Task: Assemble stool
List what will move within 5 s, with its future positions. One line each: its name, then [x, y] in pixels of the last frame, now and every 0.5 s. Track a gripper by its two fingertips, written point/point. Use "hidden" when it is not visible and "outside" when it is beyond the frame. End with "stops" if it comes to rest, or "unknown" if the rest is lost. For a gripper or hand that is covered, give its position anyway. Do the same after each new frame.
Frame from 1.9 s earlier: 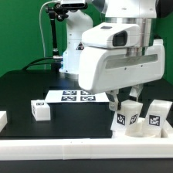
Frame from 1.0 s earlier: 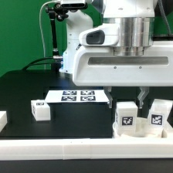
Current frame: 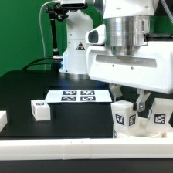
white stool leg: [125, 119] [122, 119] [121, 118] stops
gripper: [123, 106]/[137, 110] [123, 106]/[132, 111] [123, 105]/[129, 110] [113, 87]/[131, 95] [102, 82]/[125, 88] [87, 82]/[116, 87] [79, 83]/[108, 87] [33, 96]/[64, 95] [26, 97]/[57, 97] [20, 108]/[48, 108] [25, 107]/[54, 106]

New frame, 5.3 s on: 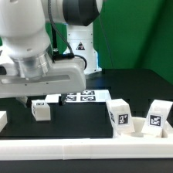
white stool leg: [40, 109] [40, 109] [40, 109] [40, 109] [40, 109] [40, 109] [41, 109] [41, 109] [57, 82] [60, 81] [70, 81]
gripper: [30, 107]/[58, 105] [27, 112]/[55, 110] [30, 112]/[57, 110] [29, 116]/[55, 112] [28, 116]/[55, 113] [27, 116]/[53, 114] [33, 116]/[50, 114] [35, 115]/[48, 114] [47, 92]/[61, 91] [52, 82]/[67, 82] [65, 79]/[80, 79]

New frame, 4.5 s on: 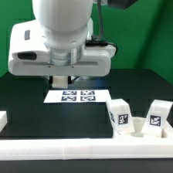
white stool leg: [60, 81] [70, 81] [82, 82] [98, 85] [115, 83] [131, 83] [142, 86] [141, 90] [140, 92] [139, 94] [139, 96]
gripper: [52, 82]/[67, 82] [65, 79]/[80, 79] [71, 76]/[87, 77] [89, 74]/[105, 74] [97, 74]/[113, 74] [131, 69]/[147, 68] [138, 73]/[154, 72] [137, 76]/[152, 76] [140, 78]/[154, 79] [136, 79]/[150, 80] [134, 82]/[148, 83]

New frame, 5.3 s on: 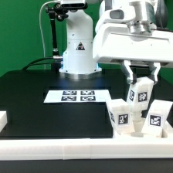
white stool leg: [140, 97] [139, 101] stops
gripper: [136, 82]/[150, 83] [135, 87]/[149, 88] [134, 89]/[148, 90] [127, 90]/[153, 91] [128, 77]/[156, 79] [128, 77]/[156, 78] [126, 84]/[153, 83] [125, 84]/[152, 82] [131, 84]/[147, 81] [134, 85]/[139, 81] [144, 88]/[133, 82]

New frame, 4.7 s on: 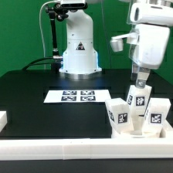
white stool leg: [119, 116] [119, 116] [119, 116] [119, 116] [109, 114] [97, 113] [92, 111] [87, 112] [82, 111] [78, 108] [84, 105]
white stool leg: [156, 116] [156, 116] [156, 116] [156, 115] [143, 117] [128, 118] [121, 117] [117, 118] [111, 118] [99, 116] [91, 114]
white stool leg: [138, 102] [138, 102] [138, 102] [138, 102] [132, 102] [126, 103] [124, 102] [118, 103] [114, 103] [110, 103] [109, 103]
round white stool seat: [136, 131] [136, 131] [136, 131] [136, 130] [127, 130] [116, 130] [111, 129] [106, 130] [101, 130] [95, 128] [94, 128]
gripper: [139, 86]/[137, 81] [143, 89]/[130, 82] [140, 96]/[128, 88] [135, 94]/[129, 90] [129, 94]/[128, 90] [119, 95]/[125, 91] [116, 92]/[127, 90] [108, 93]/[119, 91] [106, 94]/[118, 92] [103, 93]/[118, 94] [103, 92]/[118, 94]

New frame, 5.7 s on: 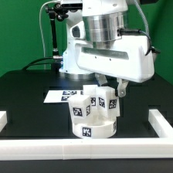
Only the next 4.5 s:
white stool leg: [91, 100] [101, 100] [103, 100] stops
white stool leg: [81, 111] [83, 108] stops
white stool leg: [108, 103] [111, 104] stops
round white stool seat: [94, 126] [99, 126] [101, 125] stops
gripper: [107, 92]/[119, 96] [114, 94]/[121, 97] [112, 91]/[123, 99] [109, 83]/[122, 91] [103, 82]/[126, 88] [99, 83]/[129, 86] [98, 85]/[129, 83] [97, 86]/[125, 82] [101, 89]/[115, 81] [102, 90]/[108, 82]

